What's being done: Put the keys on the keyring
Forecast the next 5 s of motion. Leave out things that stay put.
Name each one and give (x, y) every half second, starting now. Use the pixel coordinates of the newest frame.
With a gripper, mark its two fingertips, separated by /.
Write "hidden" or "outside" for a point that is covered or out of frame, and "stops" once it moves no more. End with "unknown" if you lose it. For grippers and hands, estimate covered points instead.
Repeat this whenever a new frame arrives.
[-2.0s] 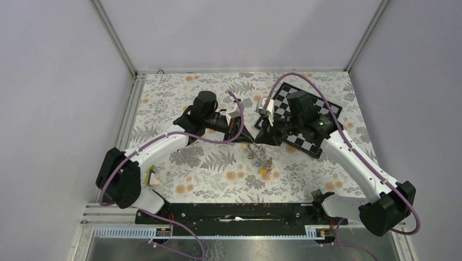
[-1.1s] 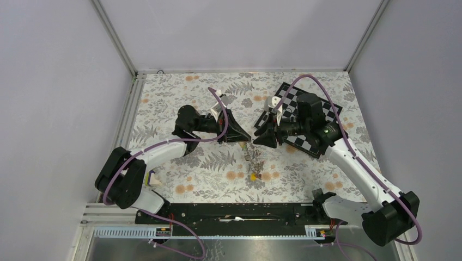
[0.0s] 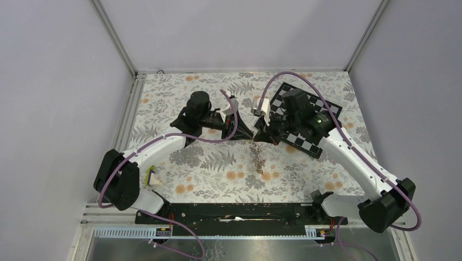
large keyring with tagged keys: (257, 156) (260, 157) (260, 159) (259, 160) (257, 160) (255, 159) (255, 160) (257, 158) (262, 154) (265, 147) (255, 154)
robot's left gripper: (253, 135)/(253, 138) (255, 141)/(255, 143) (256, 142)/(256, 142) (254, 145)/(254, 145) (254, 142)/(254, 142) (254, 142)/(254, 142) (254, 142)/(254, 142) (254, 142)/(254, 142) (249, 128)/(249, 138) (244, 126)/(244, 141) (251, 135)/(250, 141)
robot's right gripper: (254, 139)/(254, 139) (257, 142)/(257, 142) (257, 143)/(257, 143) (258, 138)/(260, 132) (256, 144)/(257, 138) (255, 147)/(255, 141) (254, 144)/(254, 143) (254, 144)/(254, 144) (257, 138)/(257, 138) (261, 133)/(261, 133) (257, 137)/(257, 137)

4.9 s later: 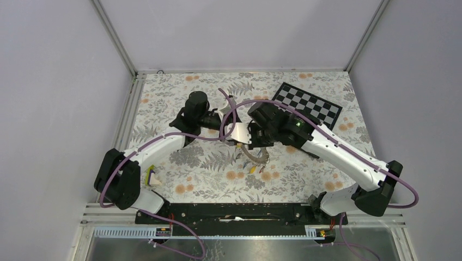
large keyring with tagged keys: (254, 154) (263, 151) (260, 154) (258, 153) (256, 151) (254, 150) (250, 151) (246, 153) stops

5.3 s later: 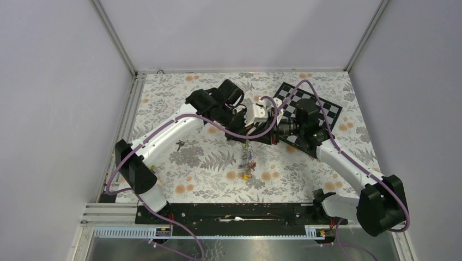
large keyring with tagged keys: (247, 158) (249, 155) (248, 150) (246, 143) (250, 142) (250, 143) (248, 143) (245, 152) (247, 150) (249, 149) (250, 145)
robot's left gripper: (246, 142)/(246, 142) (246, 141)/(246, 141) (246, 139)/(246, 139) (244, 125)/(244, 128) (248, 122)/(249, 123) (247, 125)/(247, 125) (246, 132)/(246, 132) (245, 137)/(245, 137) (245, 139)/(245, 139) (245, 135)/(245, 136) (247, 127)/(247, 131)
robot's right gripper: (248, 138)/(248, 136) (248, 140)/(248, 138) (248, 137)/(248, 137) (248, 124)/(248, 124) (249, 120)/(249, 120) (249, 121)/(249, 120) (250, 128)/(250, 120) (249, 137)/(248, 129) (246, 137)/(246, 135) (245, 132)/(245, 132) (247, 122)/(247, 122)

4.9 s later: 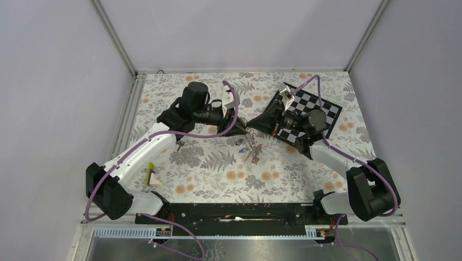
large keyring with tagged keys: (250, 145) (245, 143) (253, 139) (250, 143) (251, 144) (250, 146) (250, 148) (249, 151) (247, 152) stops
robot's left gripper: (247, 128)/(247, 132) (247, 123)/(247, 126) (248, 125)/(248, 125) (247, 128)/(247, 128) (246, 135)/(246, 135) (247, 129)/(247, 131) (249, 124)/(249, 126) (248, 129)/(248, 129) (243, 137)/(243, 137) stops
robot's right gripper: (246, 123)/(246, 123) (248, 121)/(248, 121) (248, 121)/(248, 121) (248, 124)/(248, 123) (247, 131)/(247, 131) (248, 126)/(248, 126) (249, 123)/(249, 123) (249, 126)/(249, 126) (249, 133)/(249, 129) (245, 138)/(245, 135) (245, 134)/(245, 134)

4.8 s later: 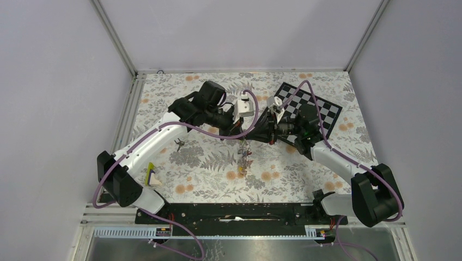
large keyring with tagged keys: (244, 156) (248, 152) (244, 152) (235, 152) (220, 157) (221, 165) (220, 164) (220, 165) (218, 163) (222, 156) (230, 149)
robot's left gripper: (245, 139)/(245, 139) (245, 134)/(245, 135) (245, 135)/(245, 135) (234, 136)/(235, 137) (215, 148)/(215, 148) (214, 152)/(214, 152) (214, 151)/(214, 151) (214, 151)/(214, 151) (214, 151)/(214, 151) (218, 143)/(218, 143) (228, 131)/(228, 132)
robot's right gripper: (245, 136)/(245, 136) (244, 131)/(244, 131) (245, 131)/(245, 131) (245, 122)/(247, 113) (212, 112)/(216, 107) (186, 135)/(188, 129) (180, 145)/(181, 139) (180, 142)/(180, 141) (180, 142)/(180, 142) (209, 123)/(209, 123) (252, 115)/(252, 115)

